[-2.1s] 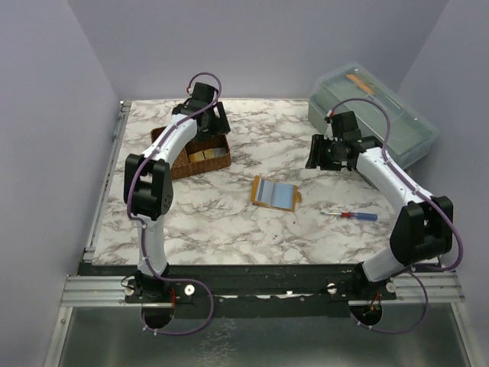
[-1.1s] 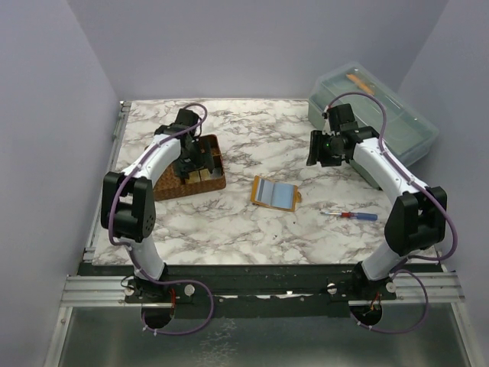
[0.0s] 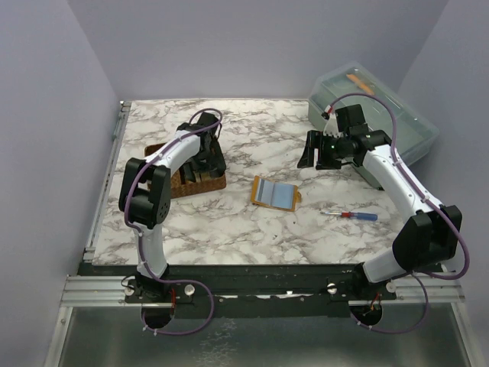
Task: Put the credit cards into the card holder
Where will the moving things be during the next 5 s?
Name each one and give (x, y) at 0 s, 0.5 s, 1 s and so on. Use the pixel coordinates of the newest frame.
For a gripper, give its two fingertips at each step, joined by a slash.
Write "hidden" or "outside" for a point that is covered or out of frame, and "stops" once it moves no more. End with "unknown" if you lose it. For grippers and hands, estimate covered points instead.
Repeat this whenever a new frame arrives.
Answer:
gold credit card with black stripe: (194, 176) (195, 177) hidden hidden hidden hidden (204, 175) (205, 172) (206, 172) (206, 174) hidden
robot's left gripper: (197, 182)/(219, 176) (195, 184)/(217, 179) (188, 186)/(212, 181) (198, 183)/(204, 182) (201, 178)/(204, 178) (201, 178)/(203, 177) (201, 174)/(203, 174) (200, 172)/(203, 172) (202, 171)/(205, 171) (203, 180)/(206, 180) (203, 181)/(211, 179)
robot's right gripper: (299, 165)/(316, 168) (295, 172)/(310, 175) (295, 171)/(311, 173) (292, 171)/(307, 173) (271, 169)/(285, 171) (244, 160)/(254, 162) (223, 153)/(229, 155) (213, 156)/(223, 159) (208, 160)/(220, 163) (207, 168)/(216, 171) (207, 170)/(214, 173)

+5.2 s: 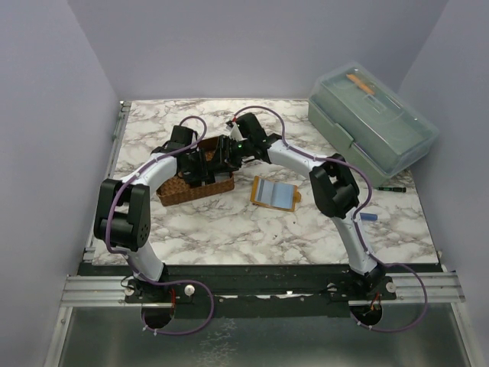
brown wicker basket: (193, 171) (193, 171) (196, 171) (202, 168) (210, 165) stops
gold credit card with black stripe: hidden hidden hidden hidden (207, 165) (211, 159) (214, 162) (216, 164) stops
gray credit card: (222, 176) (222, 177) (223, 177) hidden hidden (238, 171) (238, 171) hidden hidden hidden hidden
robot's left gripper: (203, 181)/(211, 179) (204, 182)/(206, 181) (200, 179)/(203, 179) (200, 173)/(202, 172) (201, 165)/(203, 164) (206, 158)/(207, 157) (210, 164)/(211, 163) (211, 165)/(212, 163) (211, 164)/(213, 162) (209, 167)/(213, 162) (209, 169)/(213, 163)
robot's right gripper: (207, 170)/(214, 173) (206, 172)/(213, 174) (207, 173)/(213, 175) (206, 174)/(218, 178) (214, 168)/(225, 172) (215, 165)/(222, 169) (218, 171)/(220, 172) (217, 169)/(222, 173) (221, 169)/(221, 169) stops

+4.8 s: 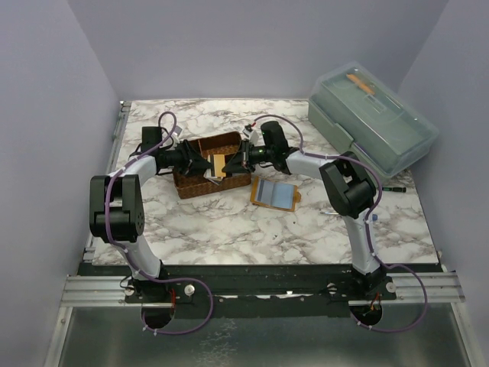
gold credit card with black stripe: (218, 165) (221, 162) (225, 161) (229, 160) (233, 158) (252, 166) (278, 187) (281, 198) (279, 198) stops
robot's left gripper: (209, 169)/(212, 164) (209, 169)/(214, 161) (208, 166)/(214, 156) (207, 162)/(214, 152) (205, 161)/(213, 152) (226, 165)/(235, 158) (255, 181)/(267, 178) (262, 195)/(265, 195) (259, 195)/(261, 195) (260, 197)/(261, 197) (260, 201)/(261, 200)
robot's right gripper: (223, 172)/(223, 172) (226, 167)/(226, 167) (230, 165)/(230, 165) (230, 165)/(230, 165) (234, 162)/(234, 162) (254, 166)/(254, 166) (283, 199)/(283, 199) (285, 202)/(285, 202) (284, 203)/(284, 203) (282, 205)/(282, 205) (279, 197)/(279, 197)

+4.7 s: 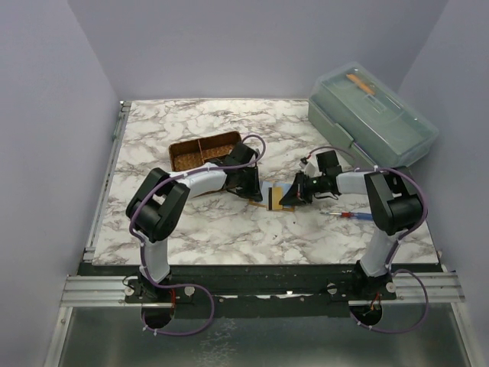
gold credit card with black stripe: (277, 198) (277, 195) (276, 192) (275, 191) (274, 189) (271, 190) (270, 190) (267, 189) (265, 189) (269, 192) (268, 199)
robot's left gripper: (260, 199)/(261, 198) (258, 200)/(264, 200) (255, 193)/(256, 193) (254, 193)/(254, 193) (256, 194)/(256, 194) (255, 195)/(259, 196) (247, 194)/(248, 194) (248, 196)/(248, 196) (248, 196)/(248, 196) (253, 198)/(257, 199) (256, 195)/(263, 196)
robot's right gripper: (281, 202)/(281, 202) (279, 196)/(279, 196) (279, 196)/(279, 196) (279, 195)/(279, 195) (278, 194)/(278, 194) (274, 195)/(274, 195) (274, 194)/(274, 194) (268, 192)/(268, 192) (267, 191)/(269, 192) (272, 189)/(278, 191) (274, 192)/(284, 194)

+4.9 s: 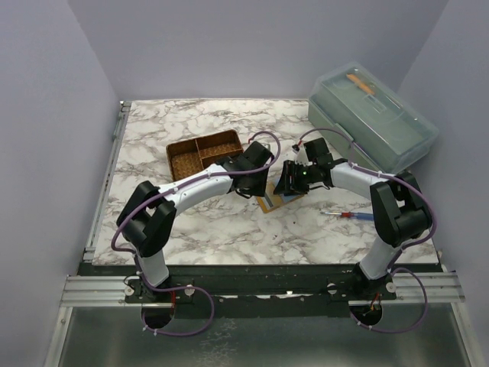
gold credit card with black stripe: hidden hidden hidden hidden (220, 172) (220, 172) (221, 171) (228, 156) (250, 183) (261, 202) (263, 205)
robot's left gripper: (256, 193)/(263, 194) (256, 205)/(259, 205) (255, 204)/(259, 204) (246, 177)/(260, 178) (219, 163)/(233, 162) (217, 171)/(224, 170) (218, 169)/(218, 169) (219, 142)/(219, 142) (257, 175)/(257, 175) (261, 192)/(261, 192) (264, 194)/(264, 194)
robot's right gripper: (274, 192)/(284, 194) (273, 191)/(280, 192) (271, 191)/(276, 192) (281, 180)/(288, 182) (283, 182)/(291, 184) (284, 182)/(291, 184) (284, 182)/(291, 183) (284, 182)/(291, 184) (275, 186)/(279, 183) (270, 201)/(269, 198) (269, 204)/(269, 204)

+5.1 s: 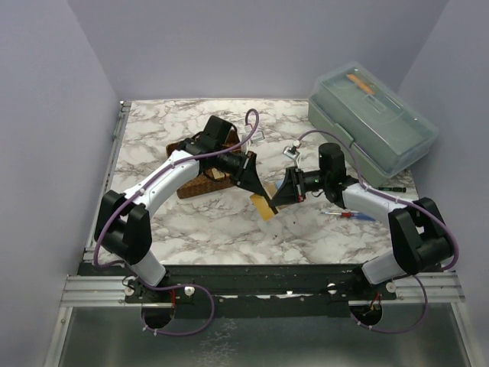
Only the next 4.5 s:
gold credit card with black stripe: (264, 206) (269, 196) (270, 190) (270, 191) (272, 195) (272, 198) (271, 198) (271, 198) (275, 198) (283, 199)
robot's left gripper: (264, 192)/(265, 193) (253, 190)/(261, 181) (270, 186)/(271, 184) (270, 185)/(270, 185) (275, 193)/(275, 193) (274, 197)/(274, 197) (273, 195)/(273, 195) (275, 194)/(275, 194) (274, 197)/(274, 196) (283, 198)/(283, 198)
robot's right gripper: (269, 204)/(269, 204) (275, 194)/(275, 194) (275, 189)/(275, 189) (278, 169)/(283, 171) (290, 184)/(300, 188) (297, 193)/(301, 195) (297, 194)/(300, 195) (297, 194)/(300, 195) (299, 201)/(300, 202) (306, 213)/(309, 215)

